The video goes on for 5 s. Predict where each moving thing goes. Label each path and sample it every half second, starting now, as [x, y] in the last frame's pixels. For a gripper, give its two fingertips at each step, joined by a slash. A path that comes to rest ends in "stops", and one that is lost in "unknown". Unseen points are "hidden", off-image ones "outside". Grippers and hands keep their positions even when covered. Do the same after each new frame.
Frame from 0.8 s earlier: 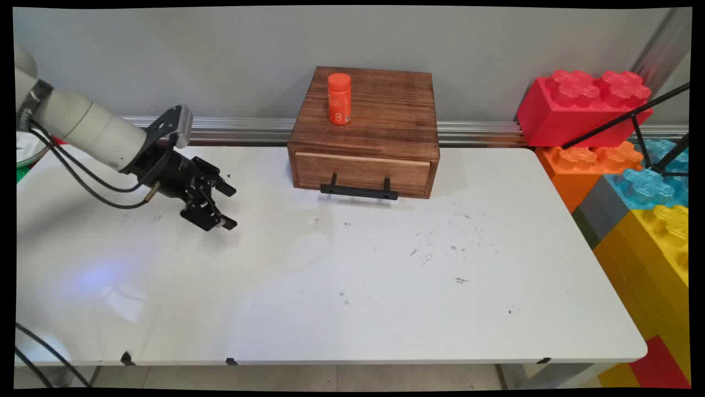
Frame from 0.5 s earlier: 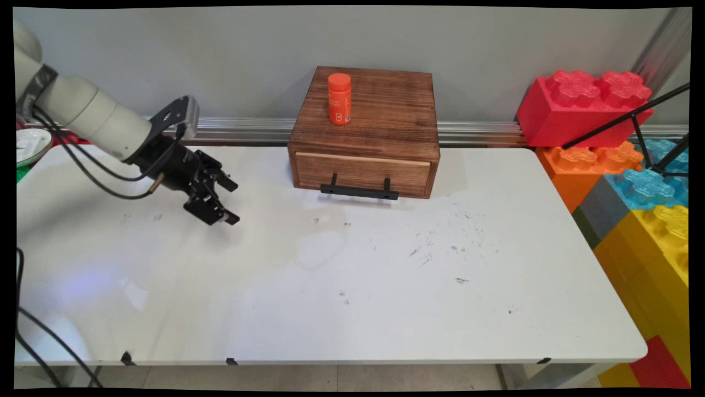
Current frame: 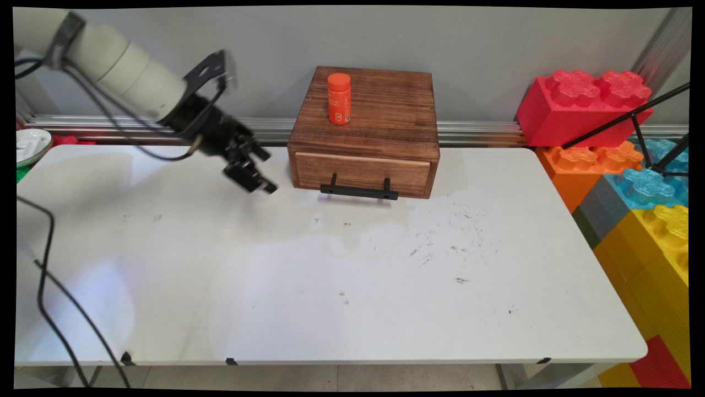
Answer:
wooden drawer with black handle: [366, 142] [366, 142] [366, 142] [366, 142] [366, 142] [366, 144] [365, 150] [364, 157] [363, 166] [362, 176] [361, 186]
small blue box: hidden hidden hidden hidden hidden hidden hidden hidden [362, 164] [361, 173] [360, 181]
black robot gripper: [269, 156]/[275, 190] [324, 147]/[330, 182] [345, 166]/[346, 201] [360, 183]/[357, 218] [364, 190]/[360, 225] [364, 196]/[361, 232] [365, 205]/[360, 241] [363, 216]/[358, 252] [359, 227]/[355, 263] [355, 237]/[352, 275] [353, 250]/[348, 289]

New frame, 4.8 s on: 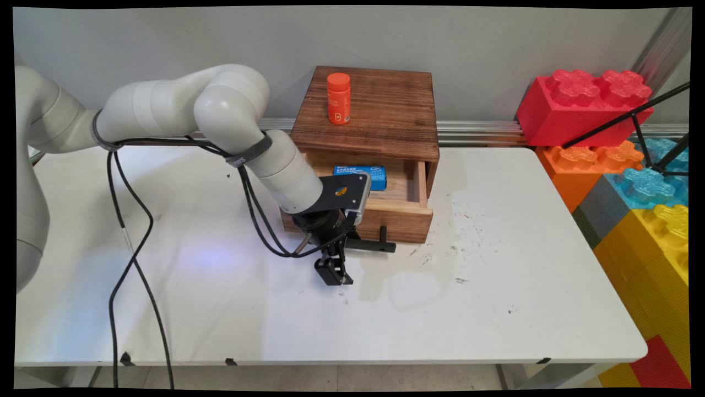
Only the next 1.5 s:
wooden drawer with black handle: [361, 182] [361, 192] [360, 202] [359, 210]
small blue box: [360, 178] [359, 186] [358, 195] [357, 202]
black robot gripper: [354, 245]/[349, 283] [351, 258]/[346, 298] [348, 272]/[343, 313] [346, 282]/[340, 325]

